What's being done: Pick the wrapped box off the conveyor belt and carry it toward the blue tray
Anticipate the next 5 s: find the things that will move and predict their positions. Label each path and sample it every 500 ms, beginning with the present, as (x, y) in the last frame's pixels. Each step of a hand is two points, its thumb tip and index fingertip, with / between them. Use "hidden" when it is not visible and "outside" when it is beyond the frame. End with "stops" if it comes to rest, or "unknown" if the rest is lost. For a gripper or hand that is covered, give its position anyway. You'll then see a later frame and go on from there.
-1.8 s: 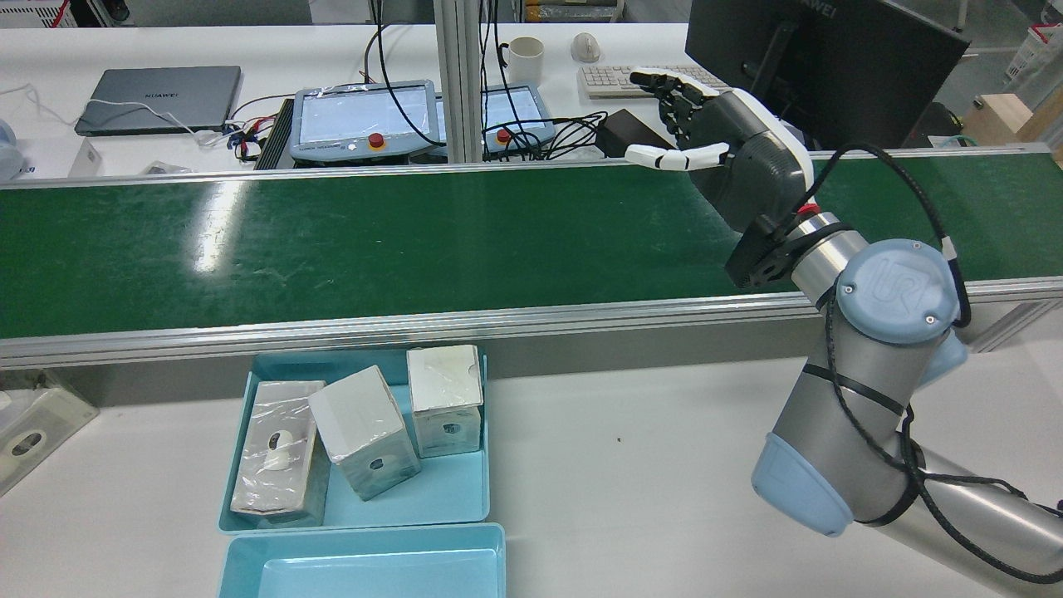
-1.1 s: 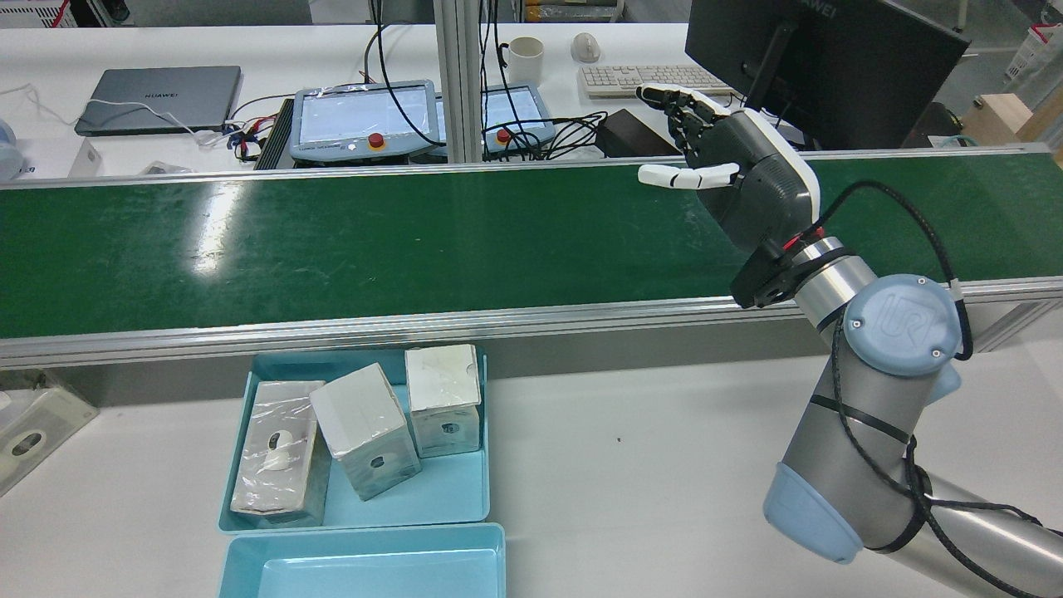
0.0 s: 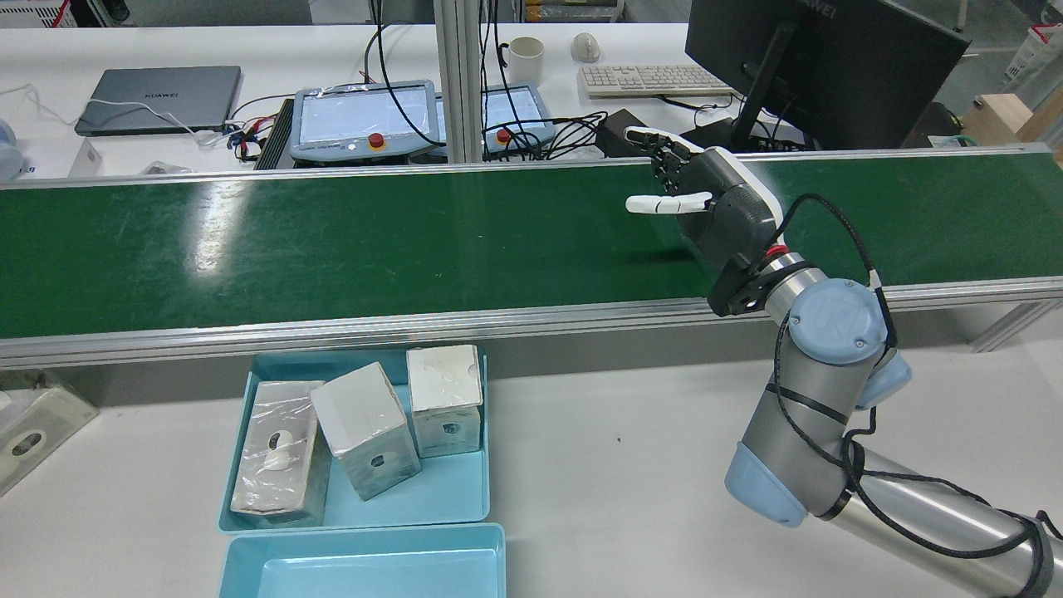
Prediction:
plastic-wrapped white box: hidden hidden hidden hidden (5, 229) (15, 219) (25, 208) (39, 200) (61, 199) (83, 197) (112, 195)
five-fingered robot hand: (630, 204)/(626, 135) (623, 194)/(623, 121) (624, 194)/(624, 120) stops

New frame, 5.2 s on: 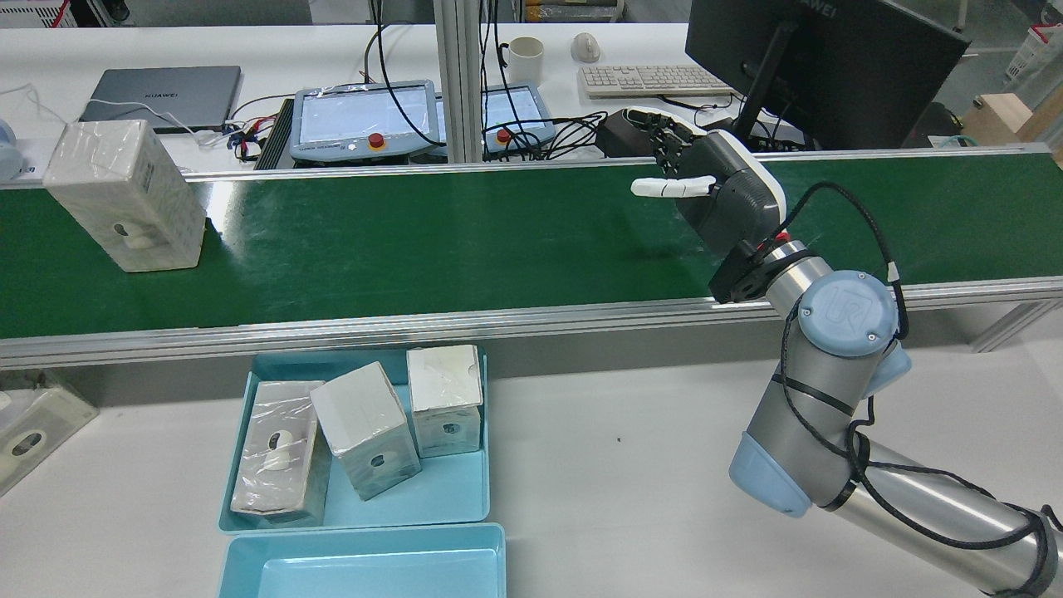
plastic-wrapped white box: (125, 194) (159, 193) (193, 192) (224, 190) (256, 189) (288, 188) (321, 186) (351, 186) (384, 185) (415, 183) (446, 181)

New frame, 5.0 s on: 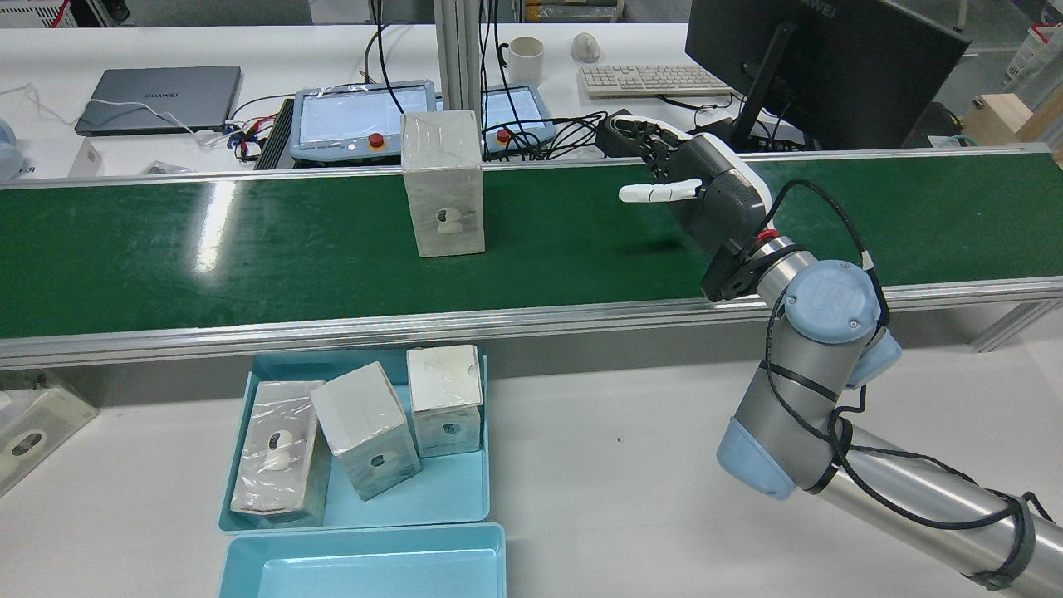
plastic-wrapped white box: (443, 181) (478, 179) (509, 178) (540, 178) (570, 176) (598, 175) (597, 174) (553, 160) (434, 182) (298, 274) (251, 321)
five-fingered robot hand: (621, 194)/(613, 121) (623, 194)/(616, 123) (623, 197)/(616, 126) (621, 198)/(615, 126) (613, 196)/(605, 125) (608, 199)/(601, 128) (593, 210)/(594, 137) (547, 207)/(545, 122) (441, 236)/(425, 132) (315, 333)/(285, 213) (282, 379)/(242, 268)

